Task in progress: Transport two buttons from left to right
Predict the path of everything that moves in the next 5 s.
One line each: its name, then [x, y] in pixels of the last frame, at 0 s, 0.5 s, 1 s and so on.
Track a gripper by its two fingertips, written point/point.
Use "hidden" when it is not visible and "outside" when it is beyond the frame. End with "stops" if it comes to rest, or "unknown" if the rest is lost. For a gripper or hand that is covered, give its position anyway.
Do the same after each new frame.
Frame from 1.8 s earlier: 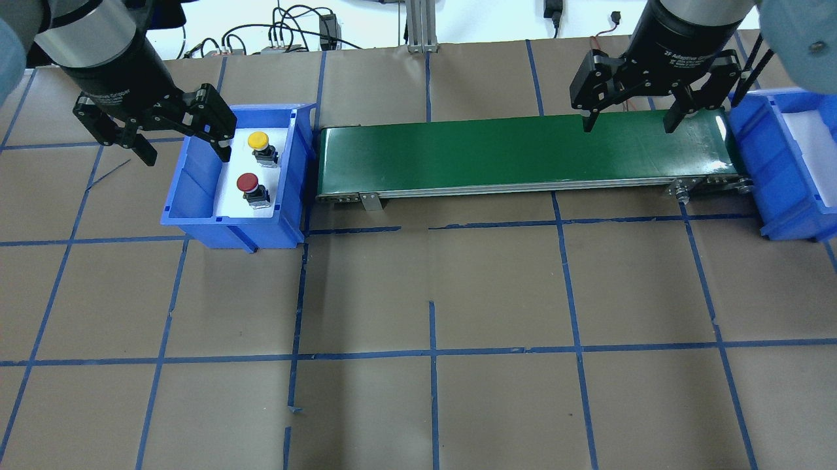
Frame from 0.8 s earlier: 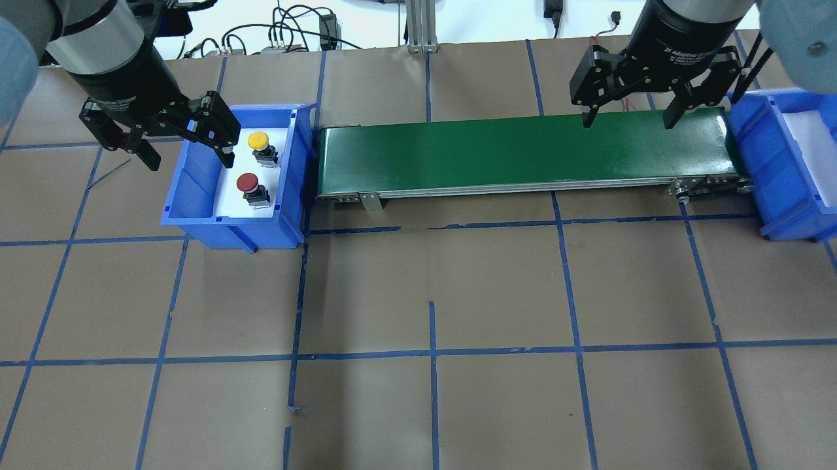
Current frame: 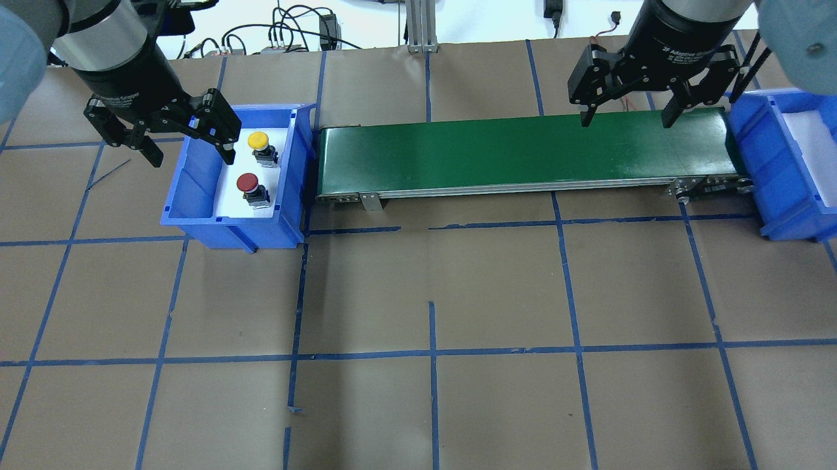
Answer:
red push button: [254, 191] [254, 191] [254, 191] [254, 191] [254, 190] [254, 188] [254, 185] [248, 173] [234, 144] [277, 126] [317, 131]
robot's left gripper: [162, 162]/[229, 159] [205, 135]/[260, 133] [209, 140]/[256, 141] [213, 158]/[259, 158] [219, 177]/[266, 169] [229, 186]/[272, 177] [239, 191]/[270, 185] [238, 173]/[256, 169] [220, 143]/[241, 139] [276, 129]/[298, 127] [319, 136]/[337, 134]

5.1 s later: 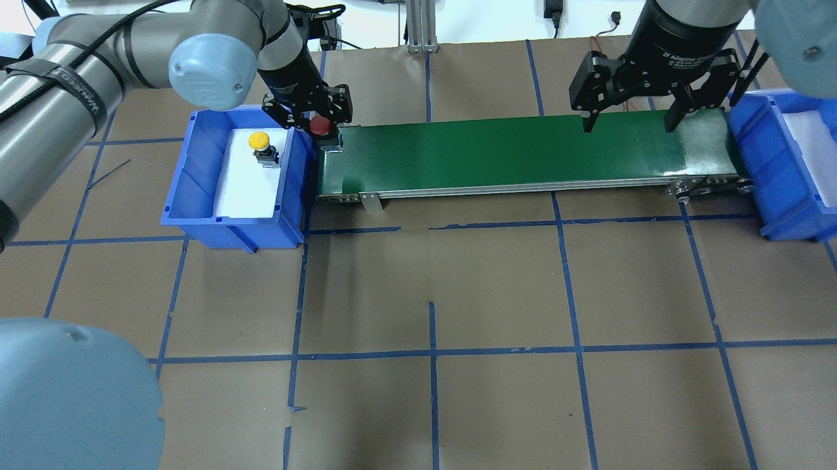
red push button: [324, 133] [332, 137] [339, 141] [346, 145] [354, 144] [362, 144] [369, 144] [377, 144] [384, 144] [390, 142] [399, 142]
robot's left gripper: [321, 136]/[340, 134] [332, 142]/[350, 141] [335, 144]/[353, 142] [328, 142]/[361, 139] [291, 115]/[340, 112] [230, 107]/[278, 109] [214, 115]/[259, 117] [225, 129]/[268, 128] [233, 134]/[276, 130] [236, 142]/[278, 137] [241, 145]/[274, 142]

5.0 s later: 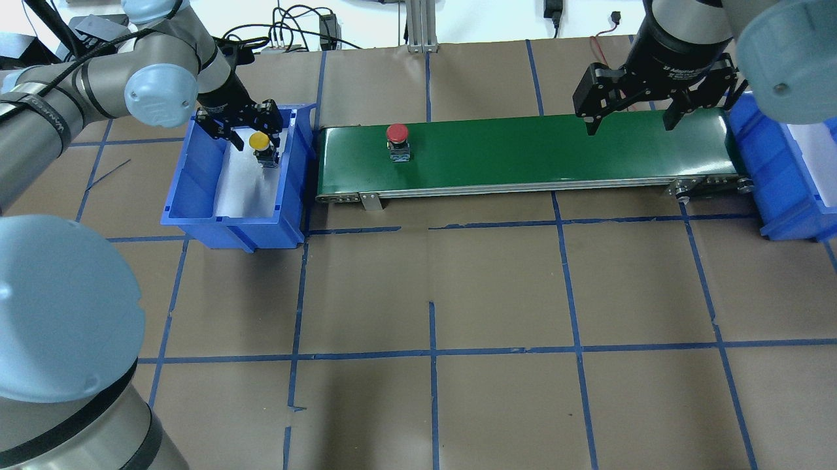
red push button: [399, 142] [406, 142] [412, 142] [420, 141] [426, 141] [431, 141] [441, 140] [448, 140] [456, 140] [462, 140] [468, 140]
yellow push button: [263, 149] [258, 141] [246, 127] [243, 103] [302, 110] [338, 128] [352, 141] [358, 147] [366, 146] [372, 146] [378, 146]
robot's left gripper: [240, 145]/[275, 141] [247, 142]/[268, 140] [234, 122]/[254, 120] [231, 99]/[254, 98] [296, 110]/[319, 107] [338, 135]/[359, 131] [339, 138]/[362, 135] [325, 133]/[368, 127] [267, 115]/[322, 107] [185, 155]/[253, 143] [203, 180]/[271, 173]
robot's right gripper: [592, 129]/[663, 125] [591, 130]/[662, 125] [591, 129]/[661, 123] [594, 126]/[665, 119] [610, 108]/[681, 102] [644, 87]/[714, 79] [689, 89]/[757, 78] [713, 110]/[764, 90] [719, 117]/[763, 97] [713, 129]/[755, 109] [709, 138]/[736, 110]

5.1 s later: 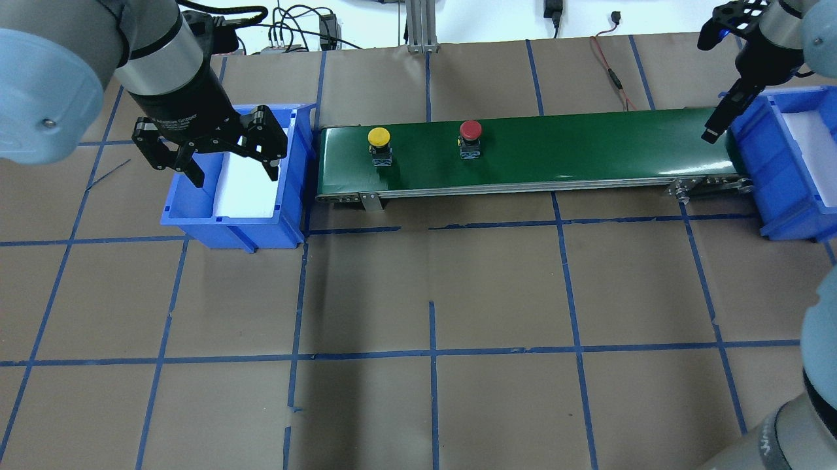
red push button: [469, 140] [477, 138] [486, 138] [492, 138] [498, 138] [504, 137] [511, 137] [518, 137] [524, 137] [531, 136] [537, 136]
yellow push button: [379, 146] [387, 146] [394, 145] [401, 145] [408, 145] [414, 145] [421, 145] [427, 144] [433, 144] [439, 144] [446, 144]
robot's left gripper: [204, 181]/[272, 175] [176, 176]/[243, 169] [172, 176]/[239, 170] [171, 176]/[238, 169] stops
robot's right gripper: [709, 140]/[733, 110] [709, 145]/[717, 109] [689, 151]/[696, 115] [679, 164]/[685, 126] [683, 154]/[688, 113] [690, 155]/[682, 113] [700, 158]/[685, 118] stops

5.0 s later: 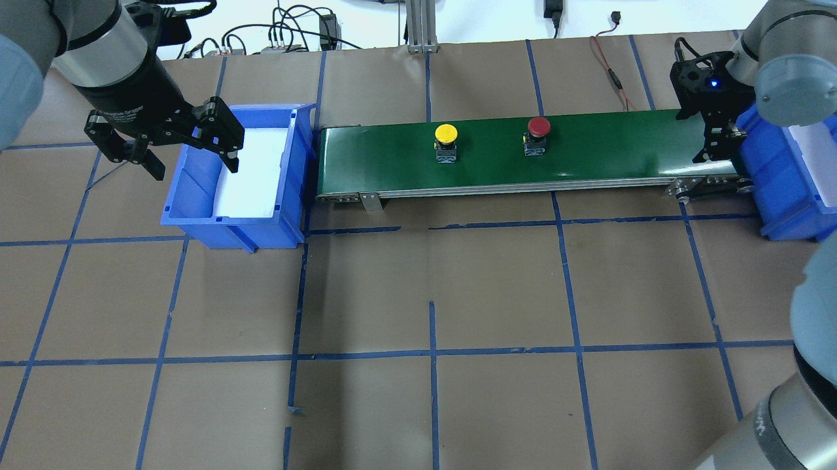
red push button: [536, 136] [542, 136] [548, 136] [555, 135] [561, 135] [566, 134] [572, 134] [580, 133] [586, 133] [592, 133] [599, 132]
yellow push button: [446, 144] [452, 143] [458, 142] [464, 142] [470, 142] [476, 141] [480, 141] [488, 141] [494, 141] [500, 141] [507, 140]

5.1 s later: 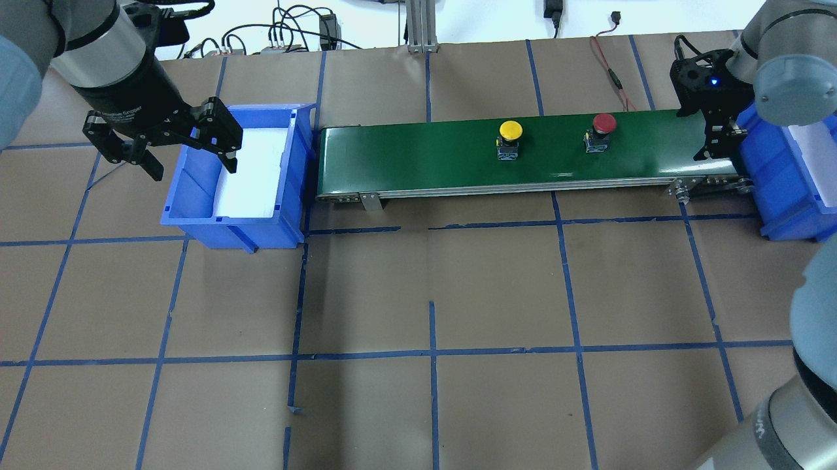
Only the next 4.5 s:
red push button: [600, 132] [608, 132] [614, 132] [622, 132] [628, 131] [633, 130] [640, 130] [648, 130] [656, 129] [663, 129]
yellow push button: [509, 140] [516, 140] [524, 140] [530, 139] [537, 138] [542, 138] [550, 138] [557, 137] [565, 137] [574, 137]
robot's right gripper: [698, 157]/[683, 117] [699, 155]/[683, 115] [701, 142]/[685, 102] [709, 137]/[692, 97] [702, 143]/[687, 104] [686, 147]/[674, 108] [676, 149]/[664, 110] [670, 151]/[656, 112] stops

